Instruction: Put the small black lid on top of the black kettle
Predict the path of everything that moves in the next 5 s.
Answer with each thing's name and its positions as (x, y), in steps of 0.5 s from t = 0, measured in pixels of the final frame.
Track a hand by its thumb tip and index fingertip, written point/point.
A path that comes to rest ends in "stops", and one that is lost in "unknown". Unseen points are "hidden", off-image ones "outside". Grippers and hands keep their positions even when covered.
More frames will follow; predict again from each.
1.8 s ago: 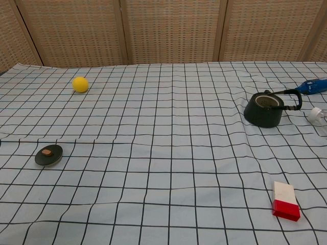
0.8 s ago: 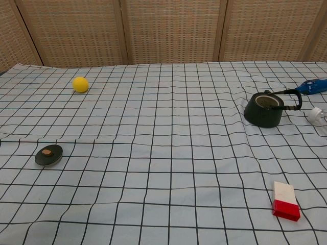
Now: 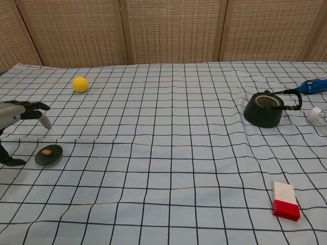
small black lid: (49, 155) (49, 155) (49, 155) (51, 144) (94, 118) (145, 95) (176, 112) (185, 124) stops
left hand: (25, 163)/(50, 128) (37, 167)/(56, 140) (43, 170)/(62, 145) (48, 156)/(65, 134) (92, 129)/(107, 110) (142, 106)/(155, 88) (163, 114)/(178, 87) (146, 114)/(164, 75) (64, 103)/(83, 48) outside outside

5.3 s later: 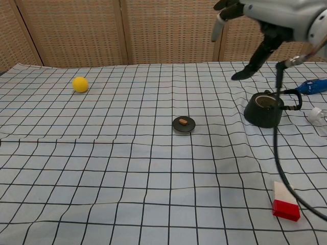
small black lid: (183, 125) (183, 125) (183, 125) (183, 125) (184, 124) (185, 123) (186, 122) (186, 122) (188, 113) (212, 89) (253, 82)
right hand: (232, 78)/(214, 41) (177, 113)/(163, 86) (182, 121)/(170, 97) (185, 127)/(175, 107) (188, 130)/(177, 112) (188, 132)/(177, 114) (188, 134)/(177, 115) (188, 133)/(178, 115) (190, 125)/(180, 106) (215, 101)/(205, 81) (255, 94)/(246, 75)

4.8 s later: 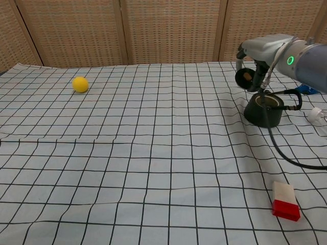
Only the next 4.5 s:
small black lid: (246, 79) (262, 87) (266, 90) (268, 94) (268, 98) (267, 99) stops
right hand: (249, 90)/(239, 71) (265, 99)/(256, 81) (268, 102)/(260, 83) (270, 105)/(261, 86) (269, 107)/(257, 81) (271, 107)/(257, 84) (271, 110)/(258, 92) (269, 114)/(259, 99) (271, 109)/(257, 89) (311, 113)/(293, 57)

